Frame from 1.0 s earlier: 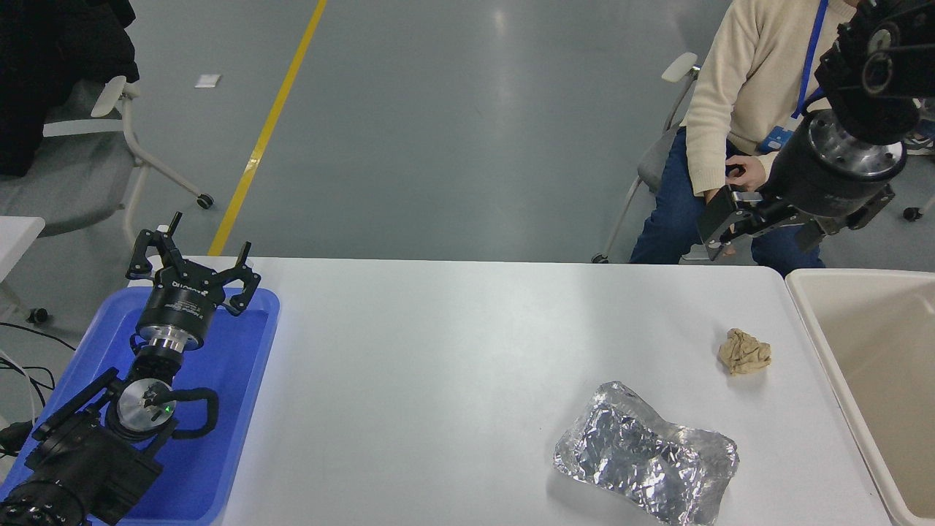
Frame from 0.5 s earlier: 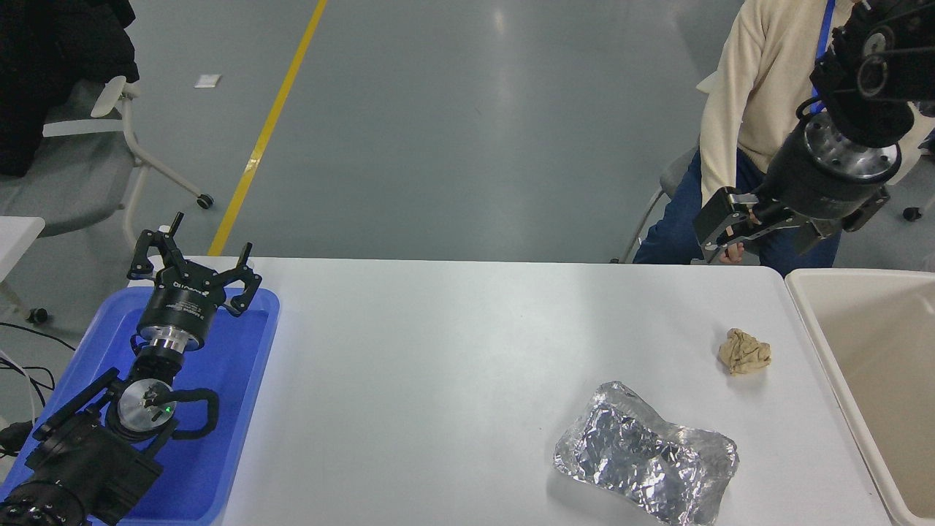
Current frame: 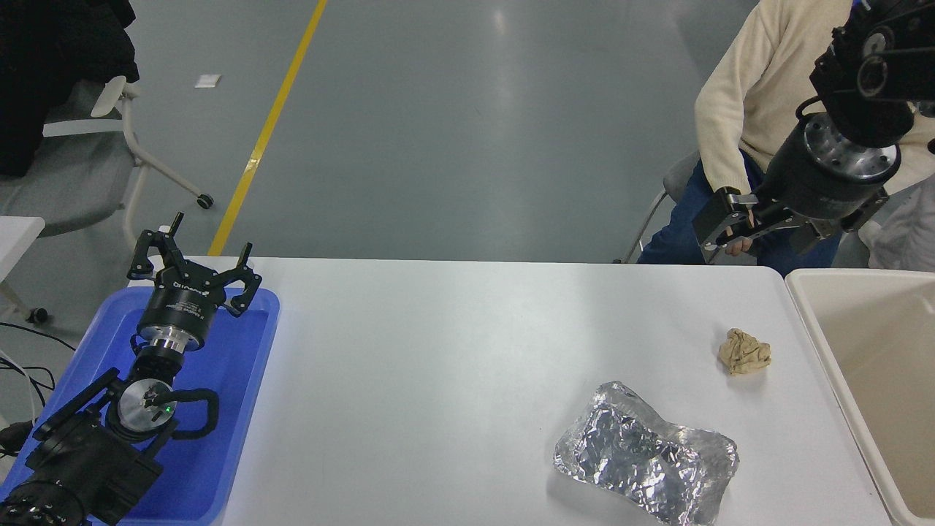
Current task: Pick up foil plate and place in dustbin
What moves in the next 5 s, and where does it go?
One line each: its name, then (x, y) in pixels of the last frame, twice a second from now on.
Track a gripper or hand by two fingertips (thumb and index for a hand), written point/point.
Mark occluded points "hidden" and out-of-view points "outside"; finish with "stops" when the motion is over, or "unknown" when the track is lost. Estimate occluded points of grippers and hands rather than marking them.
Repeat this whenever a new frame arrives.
crumpled aluminium foil plate: (646, 454) (646, 454) (646, 454) (646, 454) (646, 454) (646, 454) (646, 456) (654, 447) (674, 417) (694, 337) (736, 266)
human hand on the left: (751, 244)/(736, 256) (704, 223)/(682, 232) (672, 214)/(654, 216) (677, 218)/(662, 223) (685, 236)/(671, 244) (715, 241)/(694, 250) (764, 242)/(738, 252) (758, 246)/(731, 256) (751, 240)/(724, 248) (749, 230)/(723, 240) (768, 236)/(747, 248)
human hand on the right: outside (799, 256)/(787, 270) (826, 259)/(819, 273) outside outside outside (790, 244)/(802, 269) (785, 248)/(789, 271) stops
robot's right gripper: (716, 256)/(799, 247) (712, 254)/(793, 245) (700, 280)/(778, 273) (689, 347)/(753, 339) (663, 392)/(712, 367) (643, 438)/(674, 411) (661, 424)/(661, 424) (665, 418)/(665, 418) (702, 405)/(702, 405) (736, 317)/(736, 317) (786, 231)/(786, 231)

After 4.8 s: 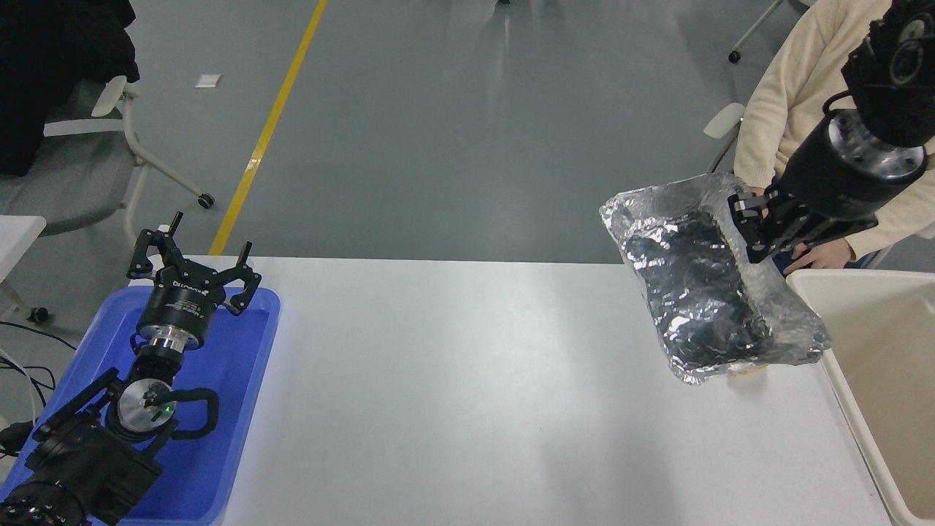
crumpled aluminium foil plate: (711, 279) (769, 247) (895, 245) (929, 292) (931, 366) (931, 385) (915, 384) hidden hidden hidden hidden
robot's right gripper: (761, 260)/(761, 260) (816, 223)/(816, 223) outside outside outside outside outside outside outside (861, 353)/outside (786, 290)/(870, 291)

